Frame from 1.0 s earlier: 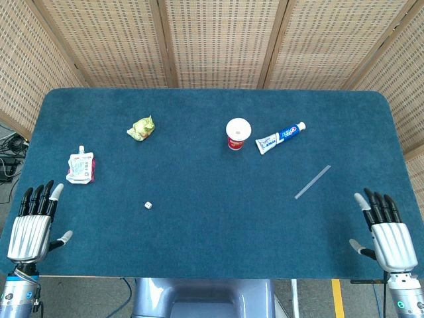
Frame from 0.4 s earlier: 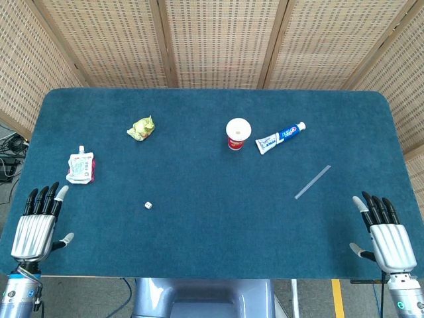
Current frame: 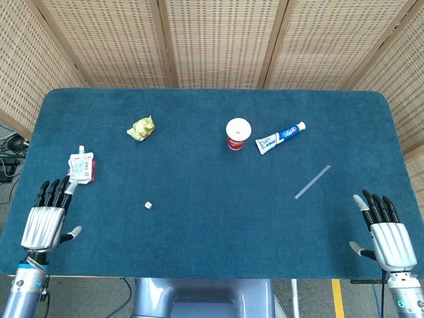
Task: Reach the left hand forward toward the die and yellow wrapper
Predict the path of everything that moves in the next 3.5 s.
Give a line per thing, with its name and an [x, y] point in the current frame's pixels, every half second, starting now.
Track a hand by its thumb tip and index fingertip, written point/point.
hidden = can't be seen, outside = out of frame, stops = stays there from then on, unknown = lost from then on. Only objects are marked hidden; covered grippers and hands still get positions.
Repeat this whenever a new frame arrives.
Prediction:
small white die: [148, 205] [148, 205] [148, 205] [148, 205] [149, 205] [152, 196] [164, 168] [170, 154]
left robot hand: [80, 228]/[76, 182] [118, 211]/[126, 183] [138, 208]/[147, 191] [145, 209]/[152, 198] [147, 208]/[152, 199] [151, 199]/[155, 190] [158, 185]/[168, 166] [160, 187]/[175, 158]
right robot hand: [351, 242]/[354, 195] [352, 242]/[356, 195] [354, 241]/[360, 194] [355, 240]/[362, 193] [355, 240]/[363, 193] [355, 239]/[364, 192] stops

